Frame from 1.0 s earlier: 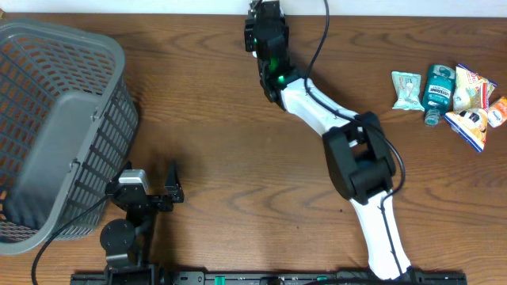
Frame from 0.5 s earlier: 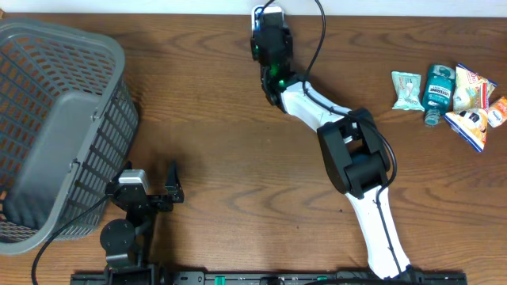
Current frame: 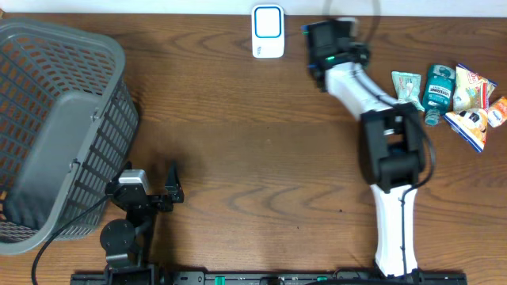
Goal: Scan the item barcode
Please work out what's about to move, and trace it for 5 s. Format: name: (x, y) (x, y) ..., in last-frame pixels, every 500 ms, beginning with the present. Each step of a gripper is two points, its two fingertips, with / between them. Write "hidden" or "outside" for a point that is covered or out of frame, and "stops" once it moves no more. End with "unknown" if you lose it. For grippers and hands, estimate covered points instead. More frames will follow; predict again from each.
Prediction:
robot's right gripper: (355, 54)/(371, 55) (411, 70)/(444, 82) (428, 20)/(476, 41) (452, 66)/outside (472, 76)/outside (414, 141)/(465, 150) (394, 153)/(437, 164) (393, 156)/(434, 168) stops

